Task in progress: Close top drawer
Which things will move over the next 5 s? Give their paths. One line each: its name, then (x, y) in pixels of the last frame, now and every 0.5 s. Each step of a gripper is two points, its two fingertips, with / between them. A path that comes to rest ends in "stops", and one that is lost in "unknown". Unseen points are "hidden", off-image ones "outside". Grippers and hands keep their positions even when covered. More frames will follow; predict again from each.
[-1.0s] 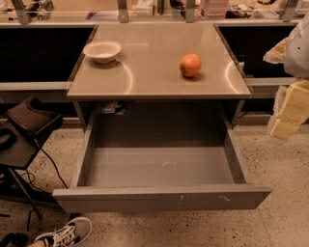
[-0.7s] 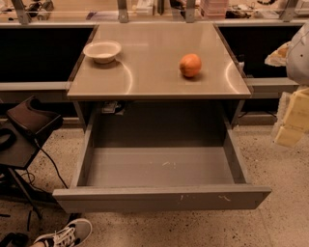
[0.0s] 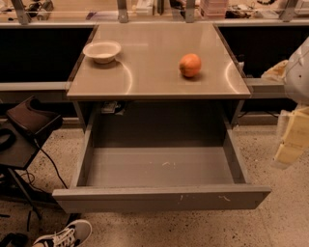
gray drawer: (161, 152) (161, 152) (161, 152) (161, 152) (161, 152) (161, 152) (161, 152) (160, 144) (160, 131) (160, 125) (159, 123)
robot gripper: (262, 76)/(278, 166) (244, 119)/(274, 214) (228, 150)/(271, 245) (226, 161)/(266, 245) (218, 193)/(247, 245) (216, 211)/(236, 245) (208, 207)/(224, 245) (204, 195)/(215, 242) (201, 179)/(207, 232) (193, 161)/(196, 210) (194, 155)/(195, 202)

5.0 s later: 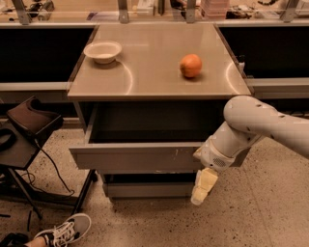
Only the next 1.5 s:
gray drawer: (159, 123) (159, 118) (159, 112) (159, 108)
robot gripper: (194, 155)/(195, 202) (194, 152)/(194, 191) (197, 139)/(193, 178) (199, 129)/(191, 166)

